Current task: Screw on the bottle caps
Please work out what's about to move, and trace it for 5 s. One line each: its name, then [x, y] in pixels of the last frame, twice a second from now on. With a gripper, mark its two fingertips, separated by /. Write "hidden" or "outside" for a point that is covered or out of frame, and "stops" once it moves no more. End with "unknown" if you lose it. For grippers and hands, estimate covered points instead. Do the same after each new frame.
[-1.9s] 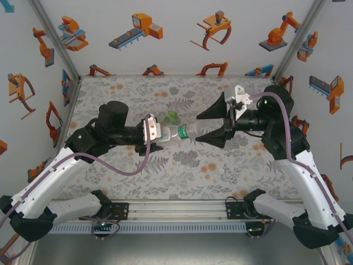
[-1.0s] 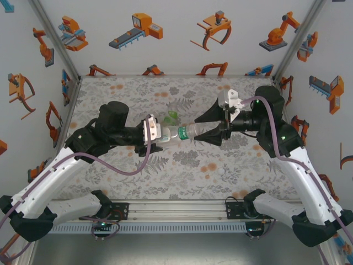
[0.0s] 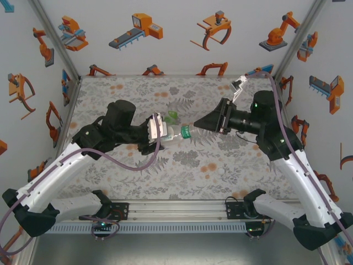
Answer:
clear bottle with dark green label: [177, 132] [178, 131] [180, 129] [183, 128] [184, 128] [189, 127] [200, 125] [210, 119] [220, 103] stops
white bottle cap: [199, 129] [201, 128] [203, 126] [205, 125] [207, 126] [207, 125] hidden hidden hidden hidden hidden
robot's left gripper: [168, 130]/[169, 144] [167, 130]/[169, 144] [172, 124]/[174, 138] [174, 126]/[176, 140] [175, 125]/[177, 139] [175, 124]/[177, 139] [169, 116]/[174, 136] [158, 110]/[170, 124] [147, 118]/[161, 125] [143, 121]/[157, 127] [144, 121]/[158, 127]
robot's right gripper: [199, 111]/[202, 113] [198, 111]/[202, 117] [194, 115]/[200, 123] [194, 113]/[199, 121] [194, 113]/[198, 120] [194, 113]/[198, 120] [198, 117]/[206, 121] [213, 101]/[221, 103] [219, 87]/[227, 88] [220, 89]/[228, 89] [220, 89]/[230, 89]

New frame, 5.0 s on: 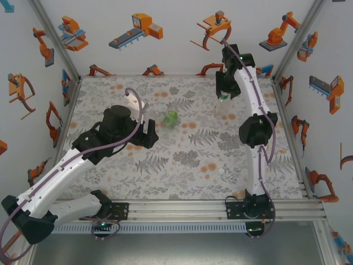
clear bottle with lime label: [172, 116] [172, 116] [172, 116] [172, 116] [171, 117] [171, 118] [170, 116] [165, 113] [158, 112] stops
robot's left gripper: [144, 121]/[158, 127] [151, 119]/[165, 123] [161, 108]/[175, 112] [167, 110]/[180, 112] [167, 115]/[178, 117] [169, 116]/[178, 118] [167, 114]/[176, 117] [162, 112]/[170, 117] [153, 111]/[161, 117] stops
robot's right gripper: [220, 89]/[230, 89] [228, 87]/[239, 87] [236, 109]/[248, 110] [239, 121]/[251, 122] [237, 124]/[249, 126] [237, 124]/[249, 126] [234, 126]/[244, 127] [218, 134]/[228, 135] [201, 147]/[210, 146] [195, 155]/[203, 154] [193, 156]/[201, 154]

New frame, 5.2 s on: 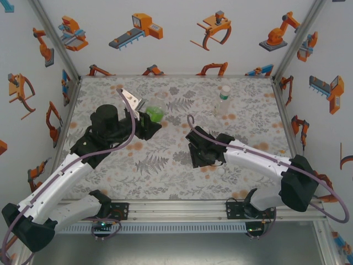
robot's right gripper: [192, 156]/[200, 155] [191, 159]/[199, 157] [189, 159]/[197, 158] [185, 163]/[193, 160] [182, 163]/[190, 160] [194, 155]/[202, 154] [193, 159]/[201, 156] [181, 159]/[188, 156] stops

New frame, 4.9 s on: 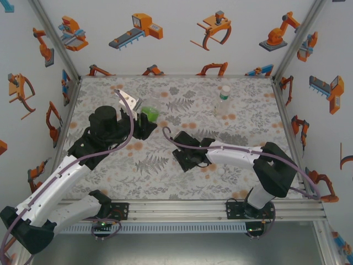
robot's right gripper: [178, 161]/[185, 156] [179, 161]/[185, 157] [179, 161]/[185, 158] [180, 162]/[184, 159] [184, 147]/[187, 148] [192, 145]/[198, 147] [184, 138]/[191, 138] [185, 145]/[192, 144] [185, 151]/[192, 149] [185, 151]/[192, 150] [184, 147]/[191, 145]

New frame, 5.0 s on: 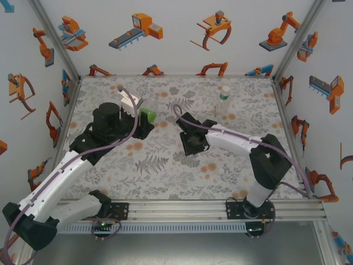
clear bottle with lime label: [148, 113] [155, 123] [153, 129] [157, 136] [160, 138] [161, 139] [161, 139] [161, 140] [161, 142] stops
translucent white bottle cap: [191, 154] [192, 135] [191, 123] [187, 125] [182, 130] [181, 132] [181, 132] [180, 132] [179, 136] stops
robot's left gripper: [144, 112]/[154, 117] [154, 120]/[160, 128] [151, 122]/[156, 134] [157, 131]/[158, 145] [160, 133]/[161, 147] [160, 134]/[161, 147] [160, 134]/[161, 148] [160, 134]/[161, 148] [161, 137]/[162, 151] stops
robot's right gripper: [184, 146]/[190, 145] [188, 126]/[194, 124] [188, 118]/[190, 112] [187, 121]/[187, 112] [182, 128]/[181, 119] [179, 129]/[179, 120] [178, 130]/[178, 122] [177, 130]/[177, 122] [177, 135]/[176, 126] [177, 137]/[176, 129] [176, 128]/[178, 125]

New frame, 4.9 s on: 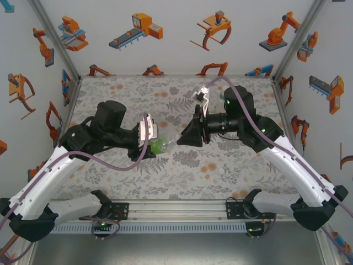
clear bottle with lime label: [161, 145] [161, 143] [163, 139] [163, 139] [162, 139] [163, 140] [163, 140] [163, 141] [163, 140] [164, 137] [165, 135]
translucent white bottle cap: [179, 138] [178, 139] [181, 135] [180, 134] [180, 134] [180, 135] [181, 135] [181, 135] [180, 134] [180, 132] [181, 130]
robot's left gripper: [161, 138]/[161, 152] [159, 138]/[160, 151] [163, 133]/[164, 147] [163, 132]/[164, 146] [163, 133]/[164, 147] [164, 134]/[164, 148] [164, 134]/[164, 148] [164, 135]/[164, 149] [164, 133]/[165, 147] [163, 131]/[165, 144] [166, 128]/[168, 142]
robot's right gripper: [176, 131]/[177, 126] [176, 126]/[180, 130] [177, 124]/[184, 131] [182, 114]/[191, 116] [186, 136]/[188, 117] [182, 139]/[181, 123] [180, 139]/[178, 126] [179, 137]/[178, 127] [179, 123]/[182, 119] [181, 118]/[185, 124] [184, 113]/[191, 119]

